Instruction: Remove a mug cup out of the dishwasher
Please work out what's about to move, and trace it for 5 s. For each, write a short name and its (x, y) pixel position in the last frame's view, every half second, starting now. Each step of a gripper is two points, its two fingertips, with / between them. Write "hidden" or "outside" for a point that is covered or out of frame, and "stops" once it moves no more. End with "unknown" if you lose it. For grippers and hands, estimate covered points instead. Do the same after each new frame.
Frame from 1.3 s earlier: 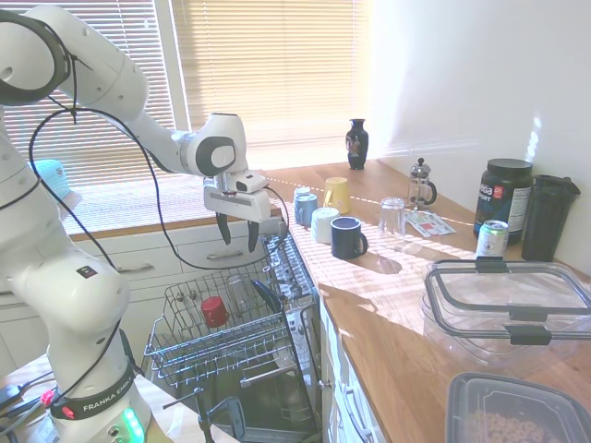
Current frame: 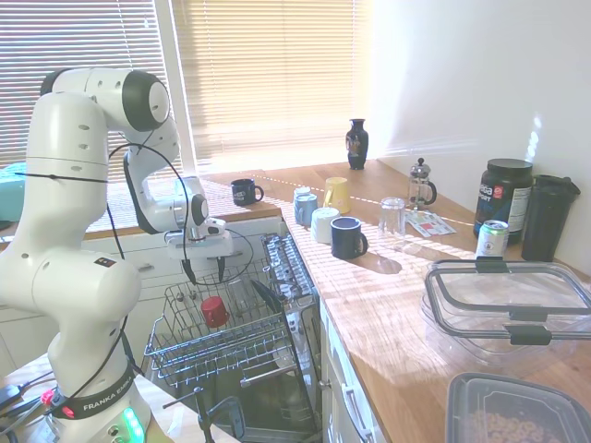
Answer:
red mug: (214, 311) (214, 311) (214, 311) (214, 311) (214, 311) (214, 310) (214, 304) (213, 299) (216, 287) (236, 248) (261, 225)
robot gripper: (195, 284)/(221, 281) (191, 299)/(218, 294) (188, 314)/(215, 307) (185, 329)/(211, 319) (195, 325)/(220, 316) (204, 322)/(226, 313) (206, 316)/(223, 309) (207, 309)/(219, 304) (212, 297)/(220, 294) (231, 260)/(238, 259) (253, 238)/(260, 239)

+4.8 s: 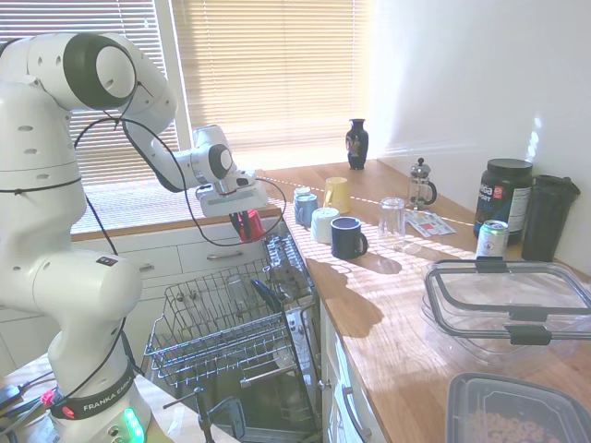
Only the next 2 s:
red mug: (248, 224) (281, 225) (302, 226) (312, 228) (319, 229)
robot gripper: (242, 237)/(248, 238) (271, 238)/(278, 240) (291, 237)/(298, 239) (300, 238)/(307, 241) (307, 239)/(314, 242)

